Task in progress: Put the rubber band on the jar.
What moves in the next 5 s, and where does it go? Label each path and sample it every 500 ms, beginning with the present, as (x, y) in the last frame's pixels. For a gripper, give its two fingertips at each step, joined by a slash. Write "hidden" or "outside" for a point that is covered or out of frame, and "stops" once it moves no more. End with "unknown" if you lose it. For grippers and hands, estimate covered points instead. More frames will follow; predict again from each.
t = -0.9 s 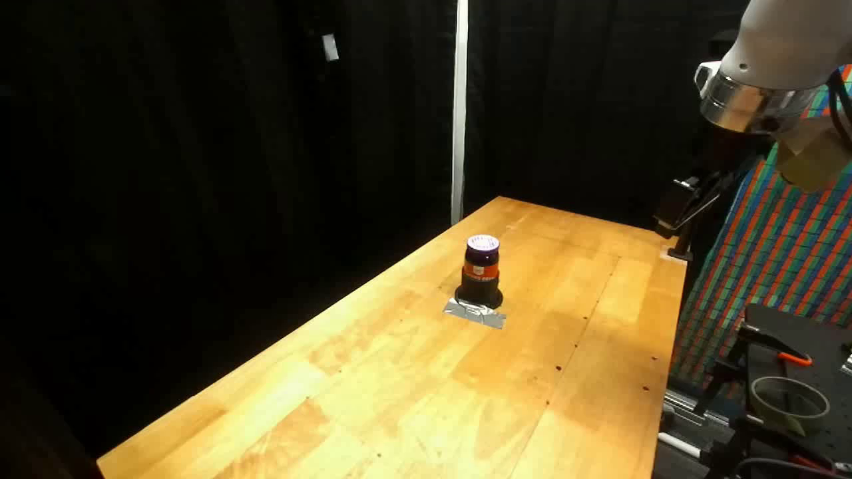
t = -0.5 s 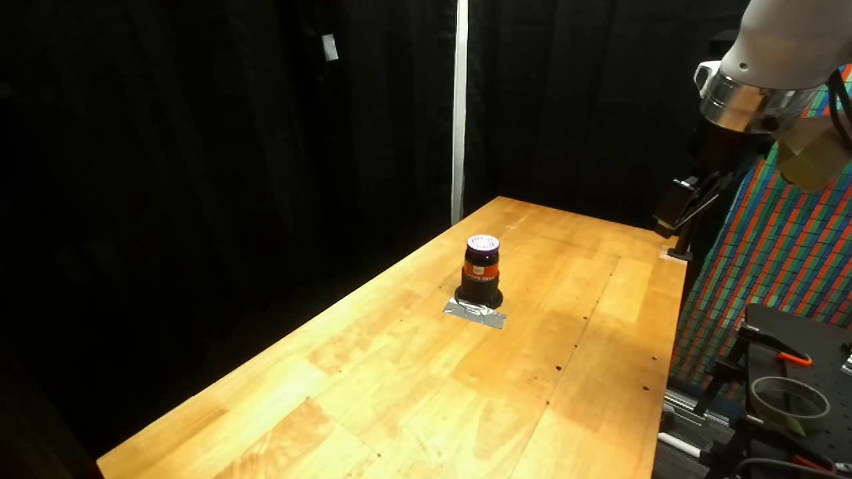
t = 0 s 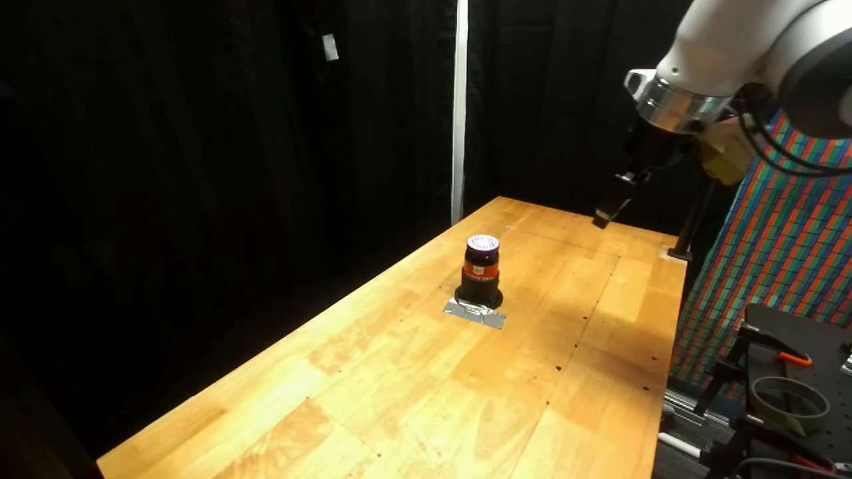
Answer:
thin rubber band: (602, 217) (523, 228) (485, 230) (464, 236) (470, 243) (477, 248) (480, 252) (488, 258) (488, 263) (491, 264) (489, 256)
gripper: (620, 199)/(598, 224) (529, 219)/(515, 238) (488, 227)/(472, 243) (472, 230)/(455, 245) (478, 240)/(461, 256) (488, 246)/(473, 262) (492, 248)/(479, 266) (509, 255)/(498, 277) (505, 270)/(497, 285) (517, 279)/(515, 284) (517, 257)/(514, 262)

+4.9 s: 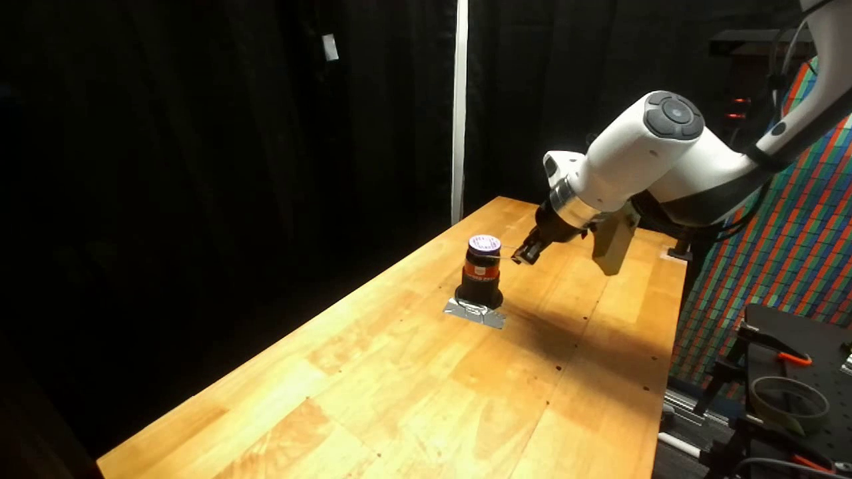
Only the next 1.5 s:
gripper: (517, 256)/(514, 261) (509, 255)/(505, 260) (518, 282)/(514, 287) (551, 286)/(545, 296)

